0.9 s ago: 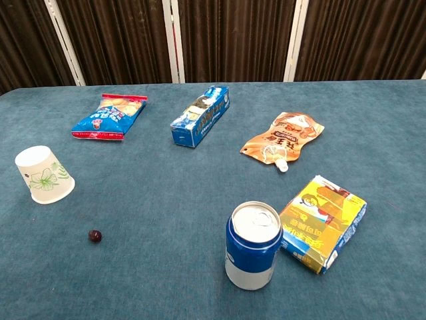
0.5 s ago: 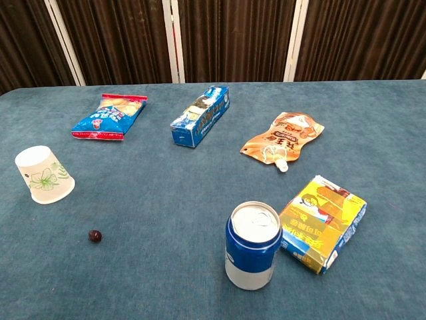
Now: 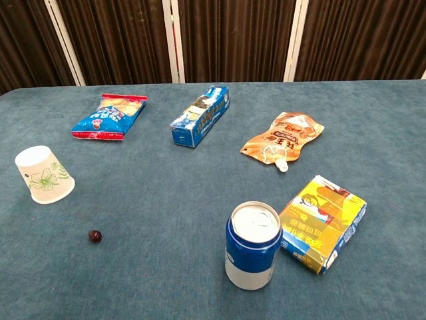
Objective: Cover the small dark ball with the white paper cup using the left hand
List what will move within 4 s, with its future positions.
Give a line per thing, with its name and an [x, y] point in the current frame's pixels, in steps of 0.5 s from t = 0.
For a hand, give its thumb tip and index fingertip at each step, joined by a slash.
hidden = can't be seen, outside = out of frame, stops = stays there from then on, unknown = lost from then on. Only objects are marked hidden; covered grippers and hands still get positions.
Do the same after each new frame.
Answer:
white paper cup with green floral print: [45, 175] [45, 175] [44, 176] [40, 181] [45, 173] [88, 203] [91, 221] [87, 219] [87, 224]
left robot hand: outside outside [18, 171]/[39, 122] [37, 177]/[48, 149] [44, 168]/[53, 143] [81, 201]/[101, 165] [85, 220]/[106, 182] [78, 219]/[101, 179] [66, 228]/[103, 145]

